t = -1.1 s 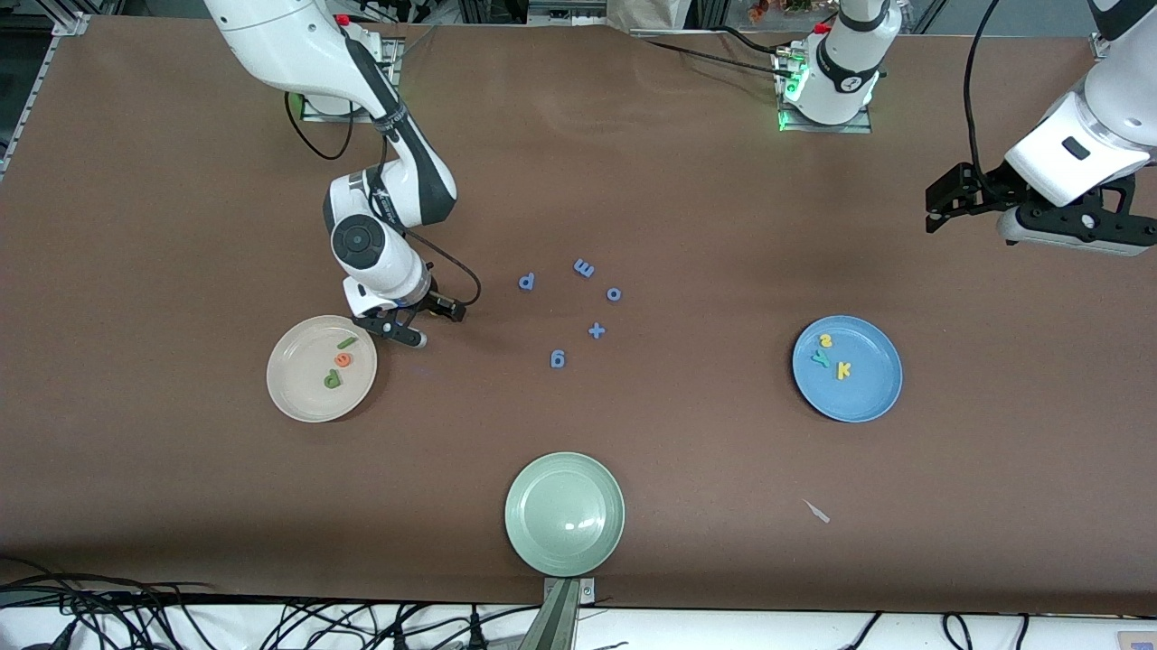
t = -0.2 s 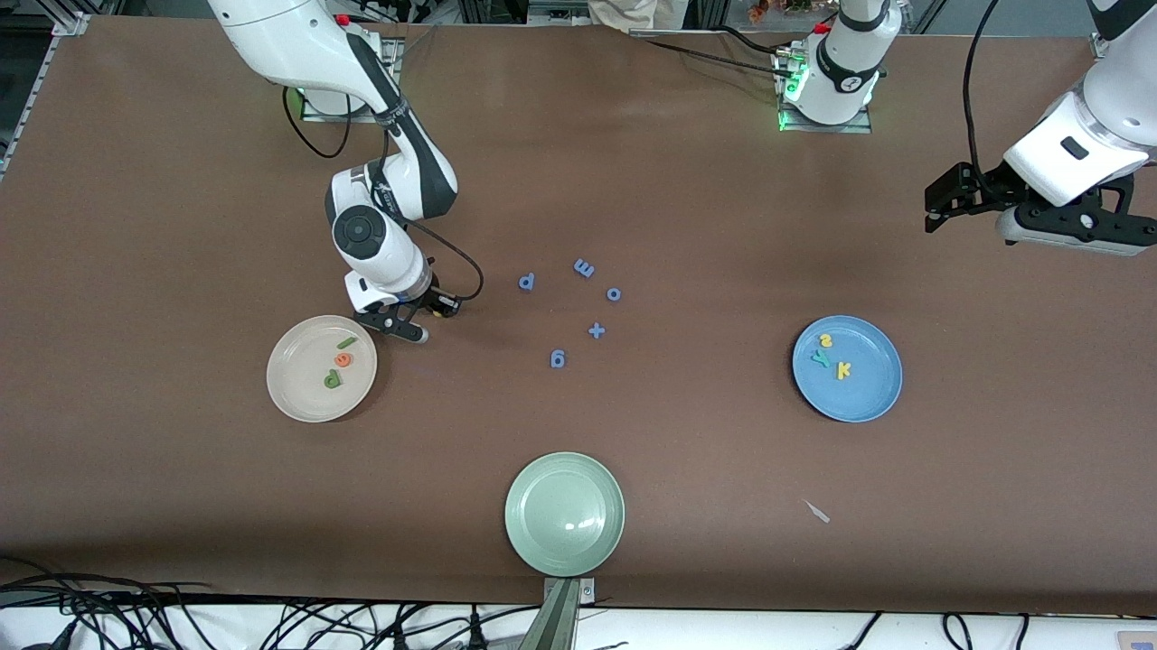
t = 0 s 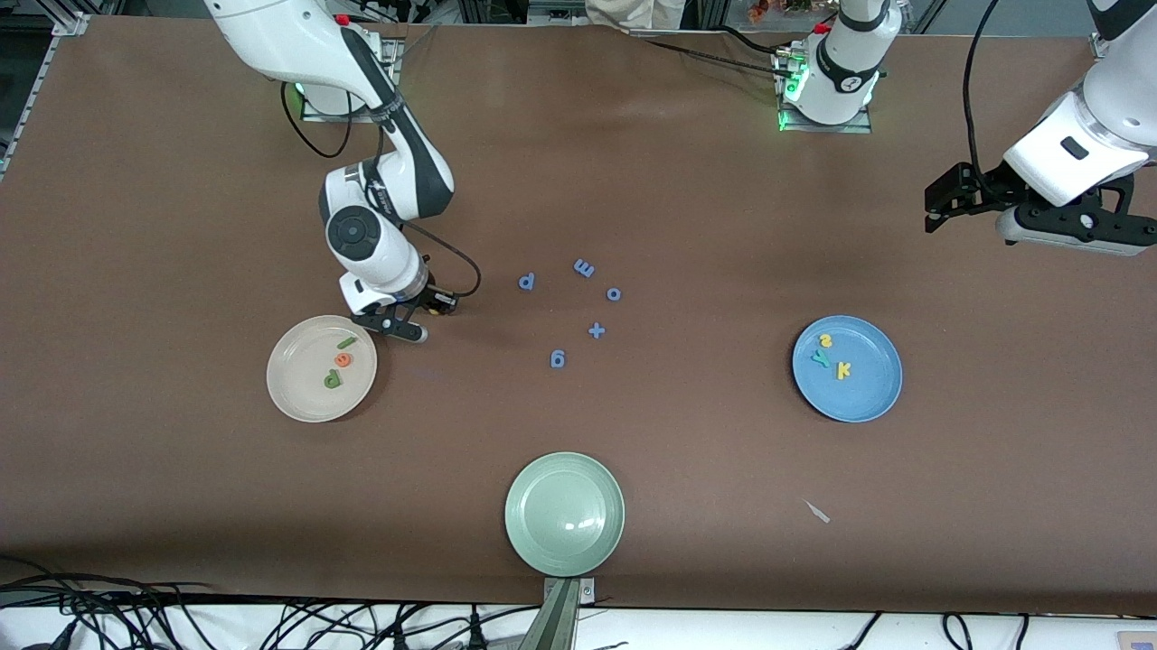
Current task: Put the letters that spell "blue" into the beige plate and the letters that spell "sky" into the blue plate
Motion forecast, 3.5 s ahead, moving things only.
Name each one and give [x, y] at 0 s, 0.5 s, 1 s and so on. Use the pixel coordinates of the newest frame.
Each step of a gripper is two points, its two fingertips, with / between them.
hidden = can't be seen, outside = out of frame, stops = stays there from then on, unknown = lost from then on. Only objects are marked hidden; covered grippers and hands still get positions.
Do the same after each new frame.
small yellow letter: hidden [369, 320] hidden [313, 352] stops
robot's right gripper: [427, 307]/[441, 311] [326, 323]/[342, 325] [283, 348]/[316, 352] [255, 359]/[311, 365] [203, 309]/[265, 314] [180, 276]/[243, 280] [146, 252]/[211, 258] [153, 251]/[218, 256]

